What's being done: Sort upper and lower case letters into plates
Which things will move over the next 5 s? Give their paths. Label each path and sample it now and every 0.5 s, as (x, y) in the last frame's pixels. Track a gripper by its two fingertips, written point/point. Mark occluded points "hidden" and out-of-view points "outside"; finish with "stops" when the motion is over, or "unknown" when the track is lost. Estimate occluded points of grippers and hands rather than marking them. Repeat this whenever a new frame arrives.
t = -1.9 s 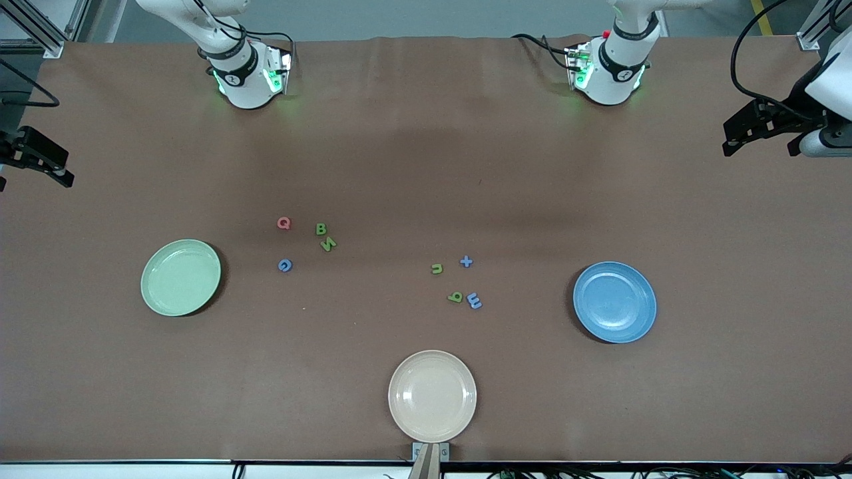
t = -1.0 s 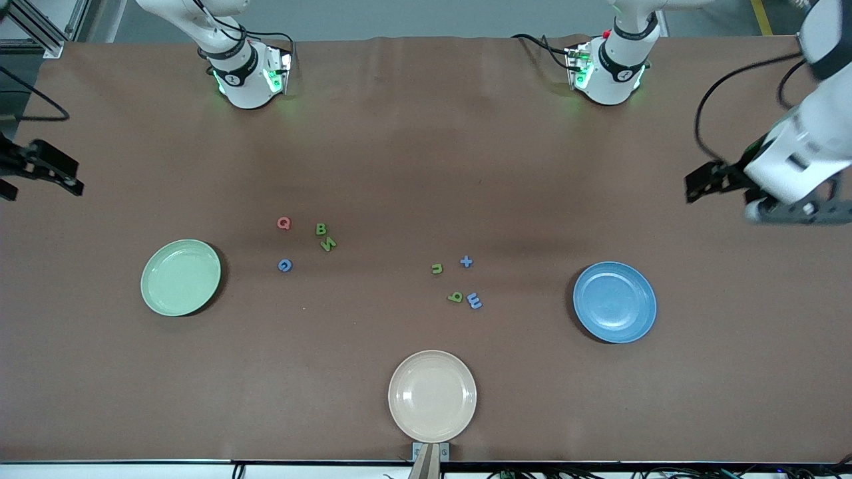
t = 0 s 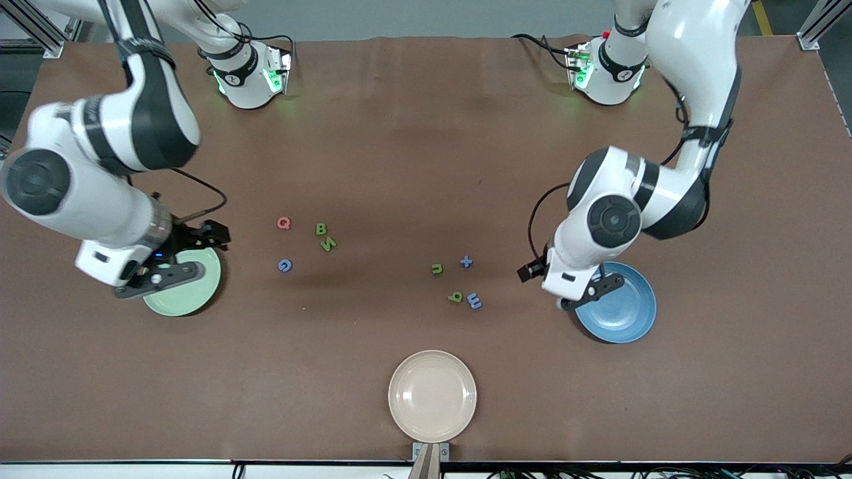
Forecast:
blue letter G: (285, 265) (285, 265) (285, 265) (285, 265) (285, 265) (285, 265) (285, 265) (283, 266) (281, 267) (228, 274) (197, 272)
blue letter m: (474, 301) (474, 301) hidden hidden hidden hidden hidden hidden (611, 302) stops
robot's left gripper: (529, 276)/(565, 259) (493, 309)/(522, 293) (472, 315)/(497, 299) (469, 311)/(491, 298) (471, 310)/(489, 299) (478, 310)/(487, 305) (511, 317)/(520, 310) (566, 315)/(575, 308) (613, 310)/(622, 304) (620, 314)/(640, 296) (536, 319)/(562, 293)
robot's right gripper: (180, 261)/(225, 247) (233, 262)/(269, 251) (269, 249)/(304, 242) (269, 258)/(302, 253) (271, 265)/(301, 260) (274, 265)/(299, 261) (276, 265)/(297, 262) (279, 266)/(292, 264) (277, 267)/(290, 265) (218, 271)/(230, 267) (171, 271)/(184, 267)

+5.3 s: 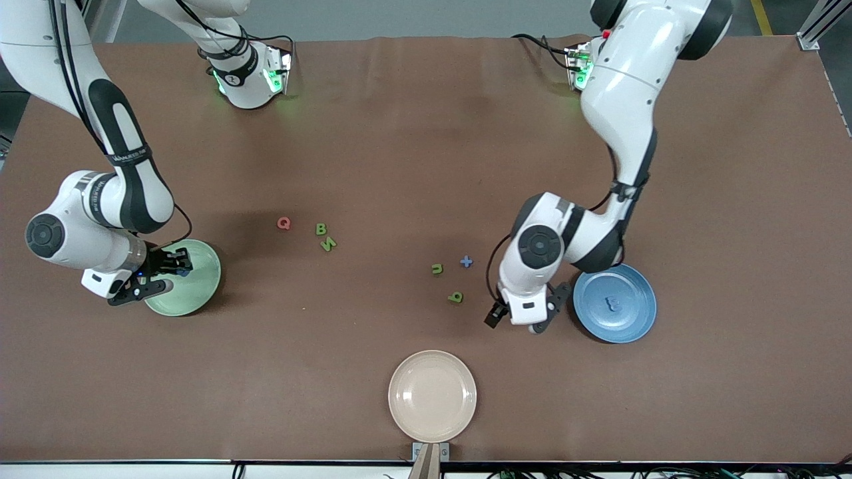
green letter p: (455, 297) (455, 297) hidden hidden hidden hidden hidden hidden hidden (604, 281) (604, 281)
robot's left gripper: (496, 320)/(517, 291) (464, 320)/(471, 287) (452, 313)/(458, 281) (453, 306)/(456, 292) (477, 315)/(481, 305) (549, 325)/(555, 315) (594, 304)/(601, 296) (595, 304)/(612, 280) (525, 285)/(543, 256) (473, 268)/(489, 245) (458, 271)/(471, 253)
robot's right gripper: (178, 271)/(190, 267) (187, 269)/(200, 265) (183, 272)/(208, 264) (199, 254)/(234, 242) (231, 239)/(265, 223) (251, 234)/(282, 219) (264, 227)/(295, 212) (264, 227)/(295, 213) (265, 229)/(295, 215) (270, 228)/(293, 217) (273, 230)/(293, 220)

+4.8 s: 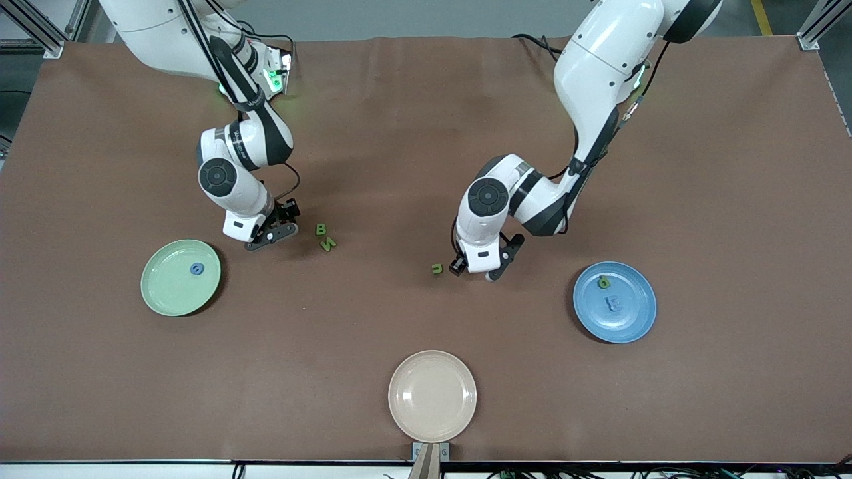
robot's left gripper: (460, 270)/(474, 250) (457, 271)/(468, 256) (469, 270)/(475, 262) (540, 297)/(546, 288) (602, 297)/(608, 289) (596, 304)/(613, 281) (501, 287)/(521, 257) (447, 279)/(463, 253) (436, 280)/(444, 255) (436, 277)/(442, 255) (436, 271)/(438, 263)
robot's right gripper: (273, 229)/(294, 220) (277, 229)/(289, 223) (277, 228)/(289, 223) (215, 247)/(228, 240) (178, 264)/(190, 257) (178, 270)/(190, 264) (173, 273)/(194, 263) (174, 268)/(206, 254) (242, 255)/(276, 240) (299, 247)/(328, 226) (310, 245)/(338, 224)

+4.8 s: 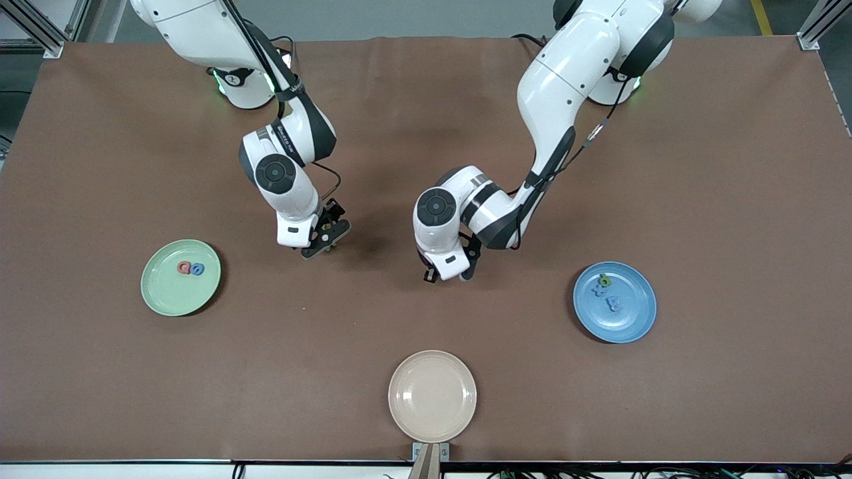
robot's left gripper: (435, 273)/(439, 260) (454, 290)/(457, 281) (543, 329)/(548, 320) (611, 315)/(617, 307) (632, 317)/(646, 300) (651, 325)/(681, 299) (699, 305)/(745, 286) (726, 257)/(776, 242) (752, 189)/(808, 179) (730, 158)/(786, 151) (711, 156)/(766, 150)
robot's right gripper: (308, 244)/(336, 223) (312, 247)/(339, 226) (318, 251)/(341, 233) (322, 249)/(338, 237) (325, 248)/(334, 241) (301, 247)/(312, 240) (228, 259)/(239, 251) (181, 285)/(192, 277) (181, 292)/(191, 284) (185, 293)/(195, 285) (183, 297)/(200, 284)

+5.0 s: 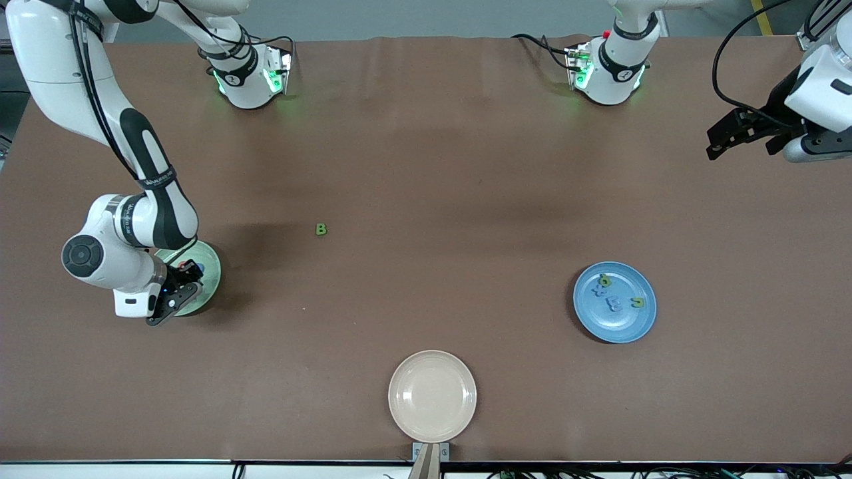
green letter B: (321, 229) (321, 229) (321, 229) (321, 229) (321, 229) (321, 229) (321, 229) (321, 229) (321, 229) (298, 231) (236, 241)
robot's right gripper: (184, 297)/(199, 284) (186, 282)/(219, 260) (244, 250)/(279, 237) (284, 236)/(319, 229) (293, 229)/(325, 224) (300, 229)/(328, 224) (306, 228)/(333, 223) (312, 229)/(333, 225) (319, 229)/(329, 228) (308, 227)/(318, 226) (225, 240)/(235, 237)

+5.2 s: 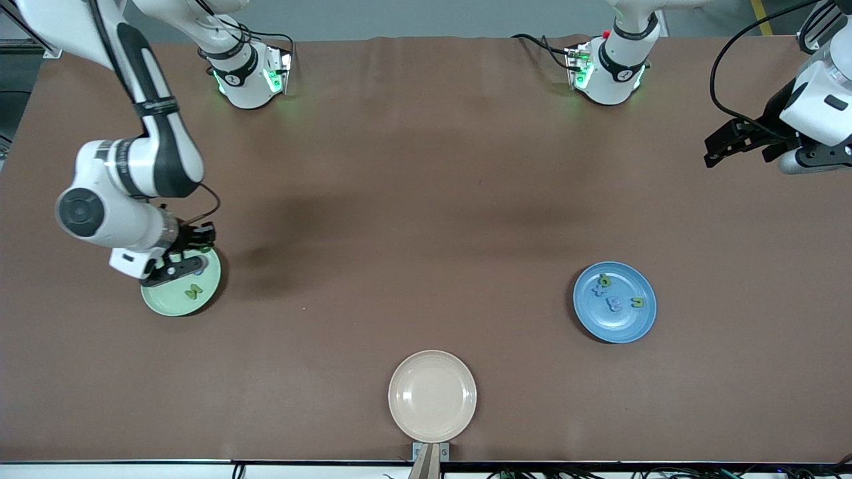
green letter B: (204, 247) (170, 271) (174, 283) stops
robot's right gripper: (197, 248)/(208, 244) (166, 274)/(176, 269) (170, 288)/(179, 283) (166, 291)/(183, 281) (144, 269)/(180, 256) (136, 236)/(178, 232) (53, 207)/(108, 205) (33, 209)/(89, 209) stops

